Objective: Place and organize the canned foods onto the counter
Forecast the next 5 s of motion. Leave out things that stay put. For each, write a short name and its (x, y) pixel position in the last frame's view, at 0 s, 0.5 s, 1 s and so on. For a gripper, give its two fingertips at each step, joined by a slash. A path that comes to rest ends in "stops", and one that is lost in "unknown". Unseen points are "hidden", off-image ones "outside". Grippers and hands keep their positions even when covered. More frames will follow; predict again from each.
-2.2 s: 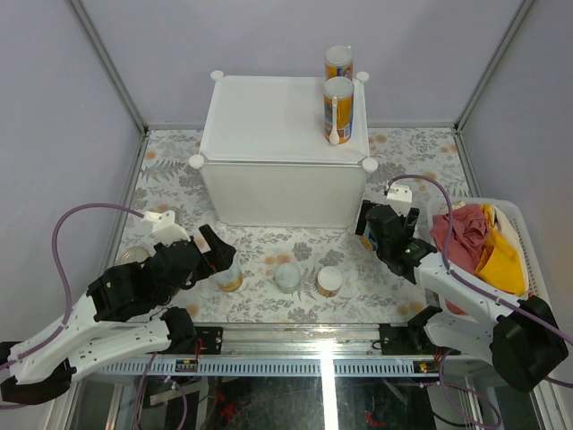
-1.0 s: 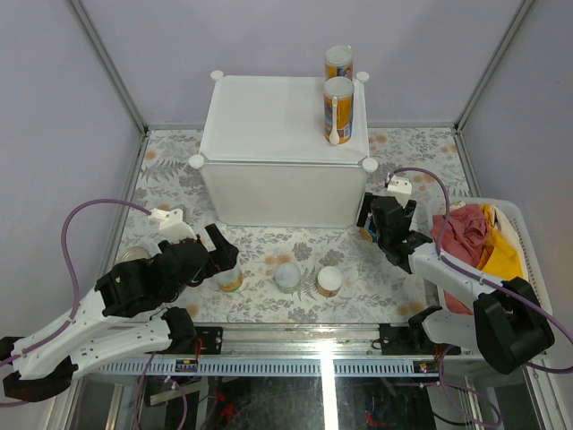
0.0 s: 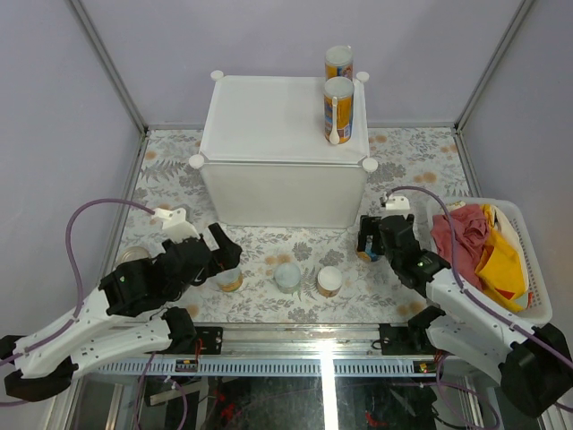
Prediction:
blue soup can: (370, 244) (360, 245) (351, 247) (349, 244) (351, 249) (352, 250) (340, 239) (313, 225) (279, 201) (247, 171) (236, 152)
left gripper: (235, 264)/(214, 225) (237, 264)/(217, 225) (239, 264)/(219, 225) (236, 264)/(214, 225) (232, 264)/(209, 225) (231, 263)/(207, 225) (230, 263)/(206, 225) (229, 263)/(204, 225) (226, 263)/(200, 225) (224, 265)/(197, 227) (222, 266)/(196, 229)
right gripper: (360, 250)/(385, 249) (351, 255)/(374, 253) (342, 260)/(364, 257) (338, 259)/(361, 257) (341, 266)/(363, 263) (344, 268)/(364, 264) (333, 260)/(353, 253) (310, 250)/(330, 240) (279, 231)/(300, 219) (247, 204)/(268, 191) (234, 182)/(256, 170)

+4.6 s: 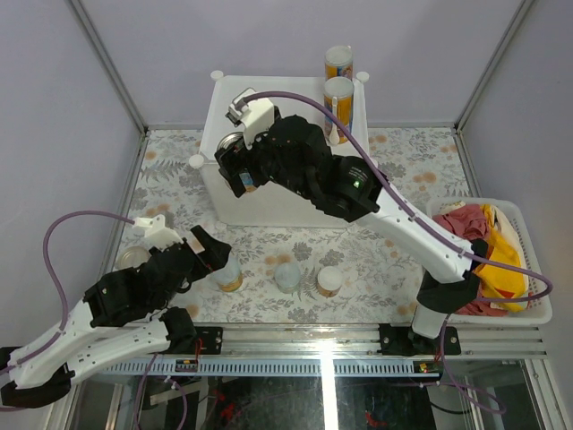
blue soup can: (238, 162) (235, 149) (234, 135) (243, 124) (254, 113) (271, 102) (286, 94) (286, 94) (286, 94) (287, 94) (287, 100)
left gripper: (223, 265)/(196, 228) (221, 267)/(195, 229) (220, 268)/(194, 230) (220, 269)/(194, 231) (221, 269)/(195, 232) (224, 269)/(199, 231) (229, 268)/(206, 229) (233, 267)/(211, 228) stops
right gripper: (238, 196)/(260, 183) (232, 177)/(254, 166) (228, 162)/(251, 152) (234, 147)/(258, 139) (242, 133)/(266, 127) (256, 118)/(281, 115) (270, 108)/(296, 106) (270, 107)/(296, 106) (270, 107)/(296, 106) (270, 107)/(296, 106) (267, 100)/(296, 100)

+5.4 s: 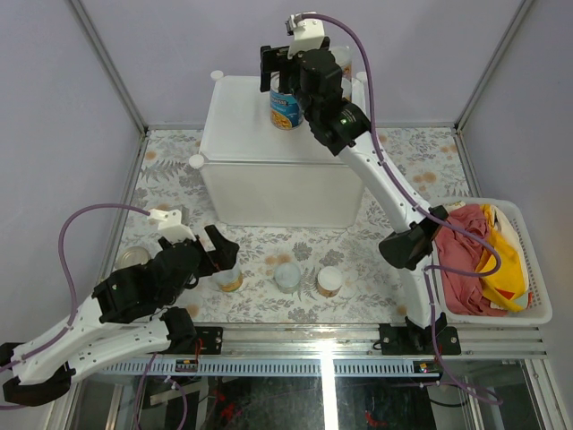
blue soup can: (287, 100) (287, 100) (287, 100) (287, 100) (287, 100) (287, 100) (287, 100) (288, 98) (293, 93) (296, 89) (299, 85)
left gripper: (232, 266)/(209, 227) (227, 254)/(201, 213) (270, 218)/(253, 176) (272, 191)/(259, 151) (274, 165)/(265, 125) (276, 142)/(270, 103) (279, 136)/(275, 97) (282, 130)/(277, 91) (286, 123)/(280, 85) (289, 119)/(283, 82) (292, 116)/(286, 78)
right gripper: (264, 90)/(294, 91) (254, 91)/(279, 90) (284, 92)/(311, 93) (299, 95)/(325, 96) (314, 97)/(339, 99) (327, 99)/(352, 102) (330, 97)/(356, 100) (333, 94)/(358, 98) (337, 91)/(361, 95) stops

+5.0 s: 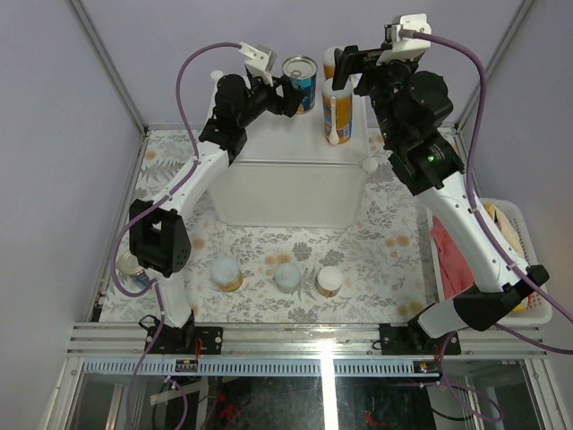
left gripper: (292, 116)/(286, 78) (287, 116)/(278, 77) (255, 110)/(235, 67) (207, 139)/(182, 103) (176, 194)/(162, 165) (144, 250)/(143, 227) (124, 261)/(130, 238) (83, 265)/(124, 242) (86, 267)/(128, 246) (94, 269)/(132, 251) (106, 271)/(137, 253)
right gripper: (337, 89)/(360, 93) (336, 89)/(359, 93) (330, 88)/(355, 91) (317, 91)/(341, 93) (300, 99)/(324, 100) (283, 108)/(307, 108) (277, 117)/(301, 116) (275, 122)/(298, 121) stops

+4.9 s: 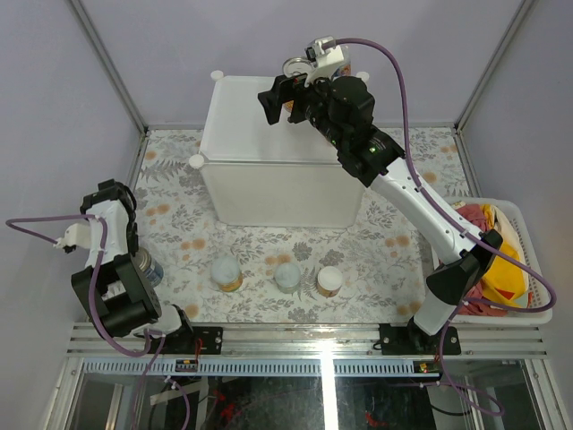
blue soup can: (141, 267) (141, 267) (152, 262) (167, 249) (178, 236) (187, 230) (201, 224) (219, 215) (237, 215) (250, 218) (260, 215)
left gripper: (100, 271)/(135, 253) (121, 273)/(141, 254) (139, 273)/(155, 246) (152, 263)/(173, 230) (163, 247)/(186, 216) (176, 238)/(191, 213) (193, 231)/(203, 210) (212, 223)/(219, 205) (236, 219)/(230, 201) (251, 218)/(239, 201) (259, 216)/(246, 199)
right gripper: (271, 124)/(294, 122) (270, 124)/(293, 122) (270, 124)/(293, 122) (273, 124)/(296, 123) (277, 124)/(300, 122) (281, 128)/(303, 125) (285, 160)/(289, 149) (292, 214)/(264, 190) (300, 252)/(271, 232) (308, 272)/(280, 252) (324, 275)/(300, 251)

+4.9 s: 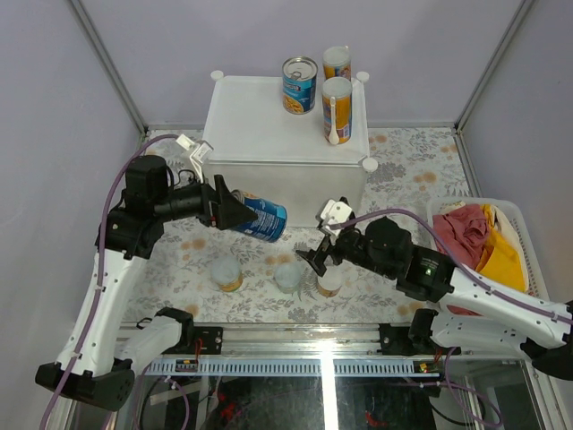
blue soup can: (258, 216) (268, 213) (270, 212) (270, 203) (264, 176) (255, 156) (250, 151) (252, 155) (253, 157) (249, 151) (246, 149)
left gripper: (258, 217)/(245, 199) (264, 212)/(251, 197) (263, 212)/(251, 197) (263, 203)/(252, 191) (257, 177)/(246, 169) (247, 160)/(237, 154) (240, 157)/(231, 150) (241, 160)/(233, 154) (243, 163)/(234, 157) (240, 158)/(231, 153) (240, 153)/(231, 148)
right gripper: (321, 275)/(296, 252) (336, 277)/(313, 249) (341, 277)/(318, 247) (320, 242)/(332, 213) (298, 202)/(322, 186) (282, 168)/(299, 162) (270, 150)/(284, 148) (258, 143)/(274, 155) (253, 142)/(271, 159) (246, 134)/(266, 154) (238, 134)/(261, 152)

